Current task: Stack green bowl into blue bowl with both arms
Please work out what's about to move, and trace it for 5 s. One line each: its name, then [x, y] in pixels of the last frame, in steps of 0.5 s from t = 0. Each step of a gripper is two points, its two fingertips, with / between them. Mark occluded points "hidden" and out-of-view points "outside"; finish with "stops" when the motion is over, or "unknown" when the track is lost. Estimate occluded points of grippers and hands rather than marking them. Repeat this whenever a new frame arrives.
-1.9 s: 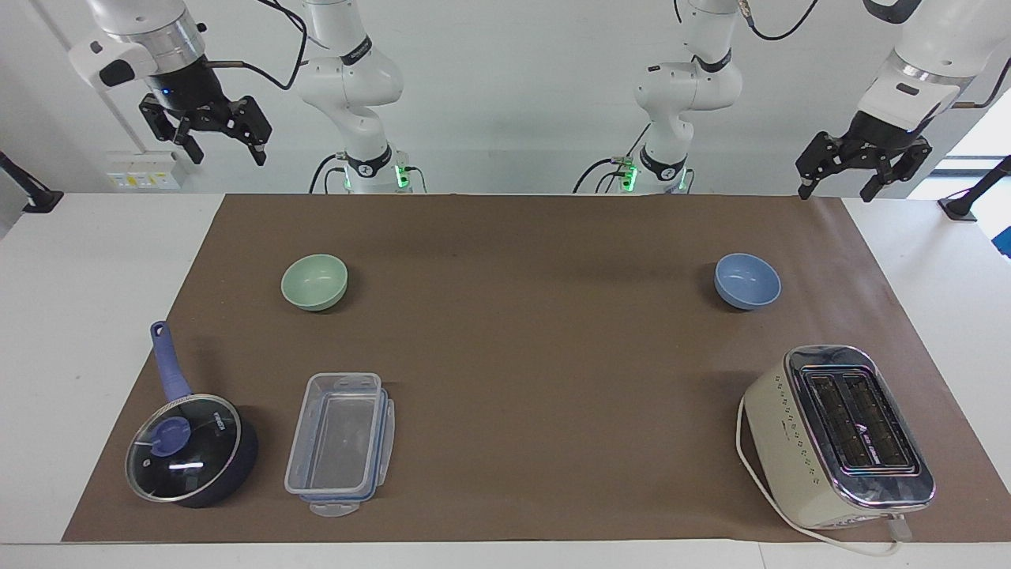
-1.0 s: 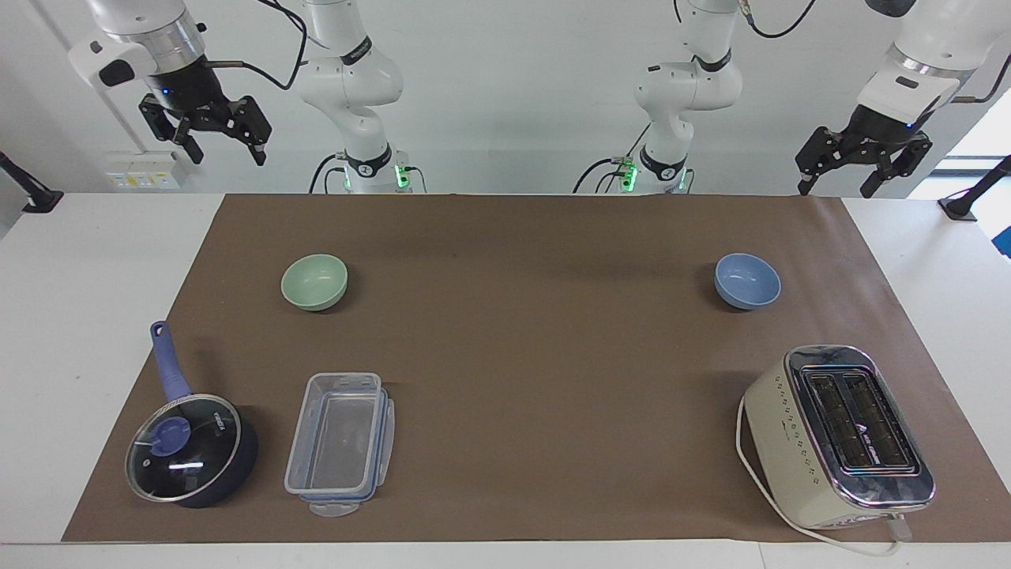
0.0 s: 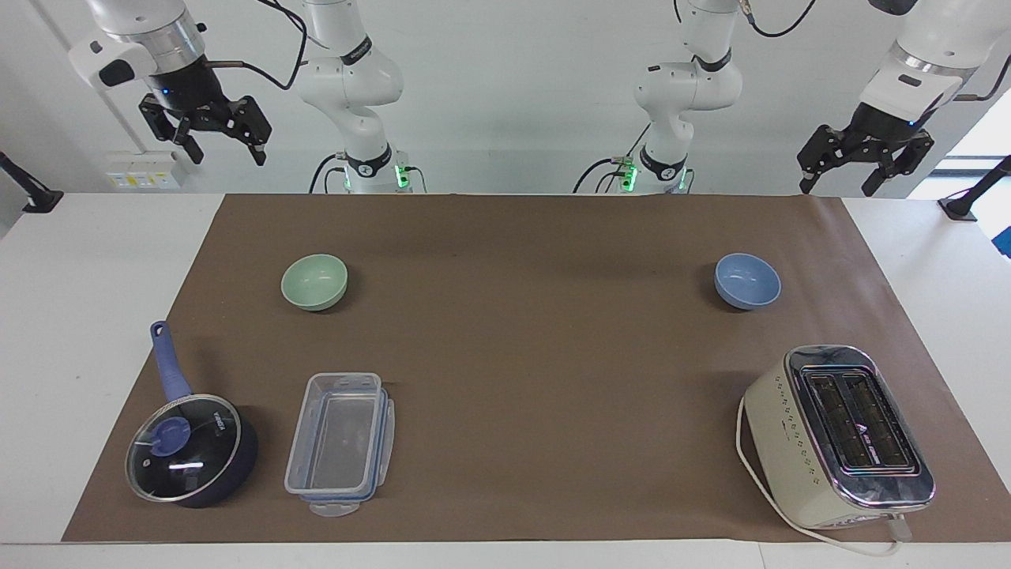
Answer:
robot's left gripper: [809, 189]/[867, 191] [811, 189]/[869, 191] [813, 189]/[871, 190] [813, 189]/[871, 190] [813, 189]/[871, 190] [812, 189]/[870, 190] [812, 189]/[870, 190] [812, 188]/[870, 191] [804, 191]/[860, 194] [809, 212]/[861, 219] [808, 243]/[854, 254]

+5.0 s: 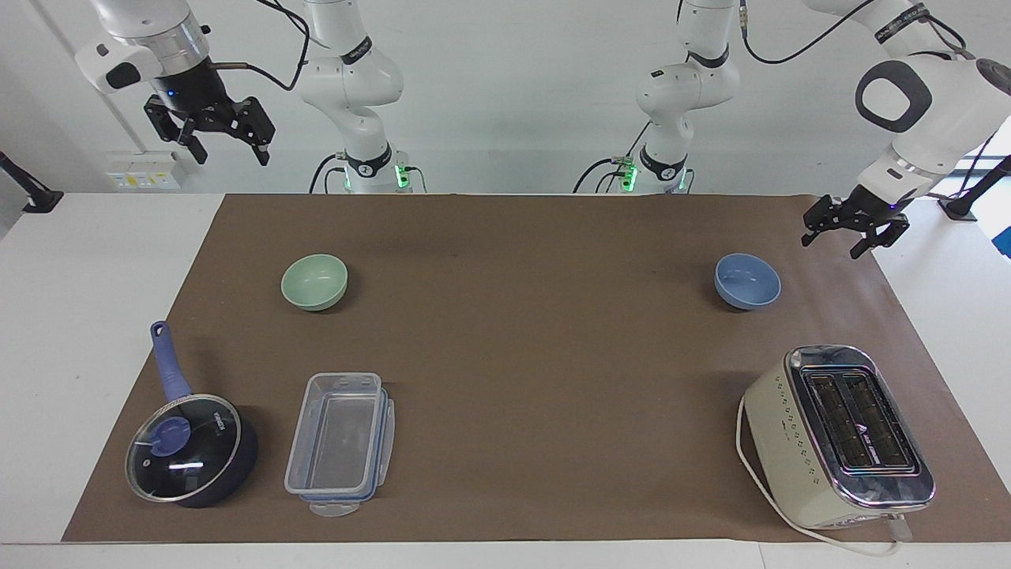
blue bowl: [747, 281] [747, 281] [747, 281] [747, 281] [746, 279] [733, 267] [648, 261] [573, 263] [543, 278] [542, 284] [542, 286]
robot's left gripper: [807, 245]/[853, 256] [784, 272]/[823, 283] [767, 286]/[798, 295] [763, 289]/[780, 294] [768, 291]/[769, 291] [761, 278]/[762, 278] [678, 273]/[679, 274] [593, 268]/[594, 269] [565, 288]/[567, 288] [561, 290]/[572, 291] [577, 284]/[618, 289]
robot's right gripper: [205, 159]/[263, 161] [205, 160]/[263, 161] [205, 160]/[263, 161] [205, 160]/[263, 161] [205, 160]/[263, 162] [202, 160]/[259, 163] [222, 207]/[275, 208] [235, 237]/[284, 239] [242, 270]/[287, 269] [258, 287]/[300, 285] [266, 290]/[305, 287]

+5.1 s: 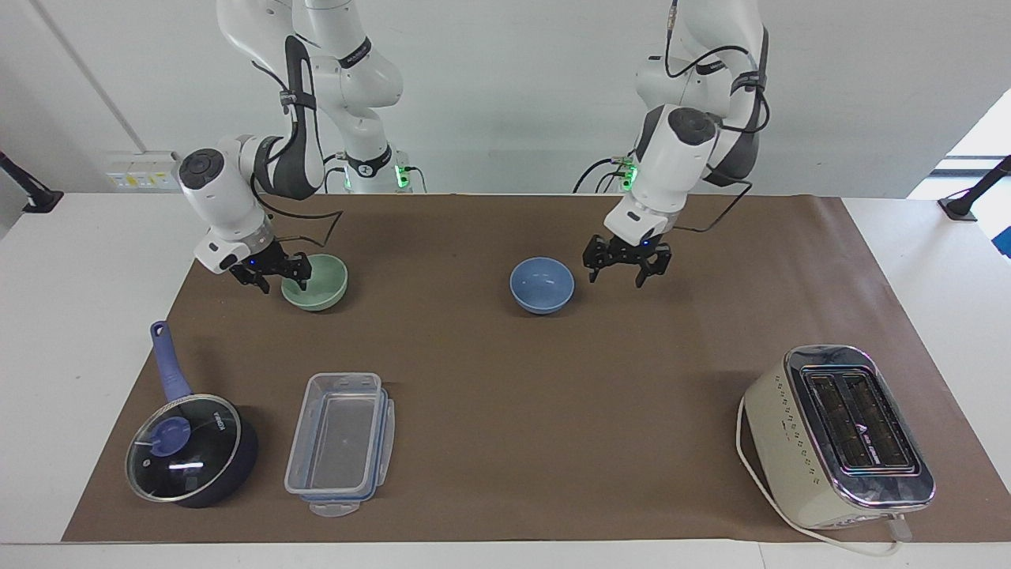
green bowl: [314, 283] [314, 284] [311, 269] [334, 251] [398, 250] [478, 254] [515, 254] [541, 266] [545, 271] stops
robot's left gripper: [595, 280]/[638, 285] [700, 251]/[752, 257] [786, 212]/[844, 216] [792, 206]/[849, 210] [799, 204]/[856, 209] stops
robot's right gripper: [268, 291]/[302, 288] [284, 291]/[287, 291] [272, 278]/[274, 277] [287, 255]/[290, 254] [358, 254]/[361, 254] [446, 259]/[448, 259] [482, 257]/[485, 257] [510, 271]/[512, 270] [514, 277]/[516, 277] stops

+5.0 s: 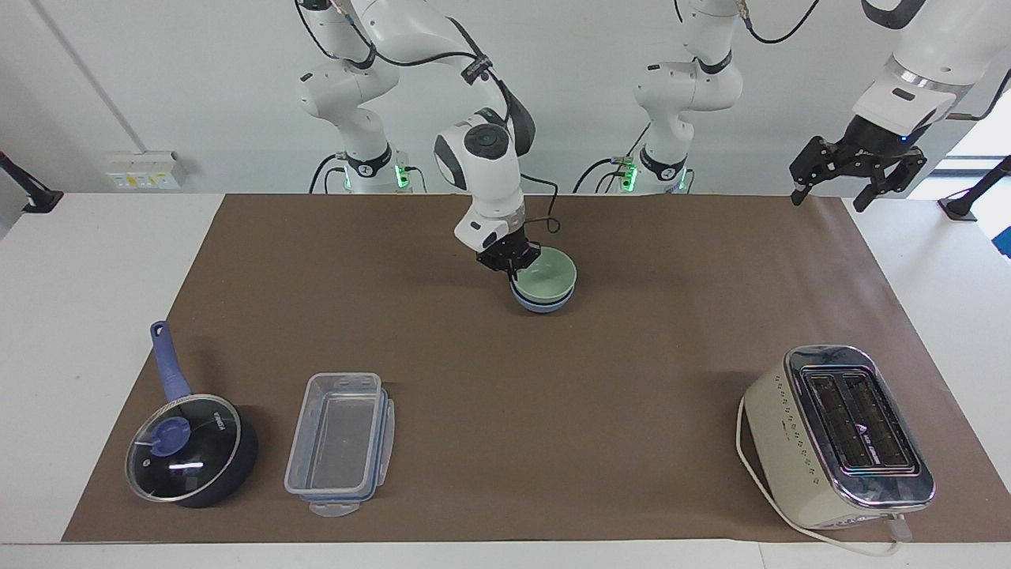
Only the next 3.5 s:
robot's right gripper: [512, 279]/[515, 279] [510, 281]/[512, 281] [509, 281]/[515, 281] [485, 284]/[521, 282] [407, 265]/[454, 266] [313, 233]/[363, 236] [251, 208]/[303, 214] [214, 156]/[270, 160]

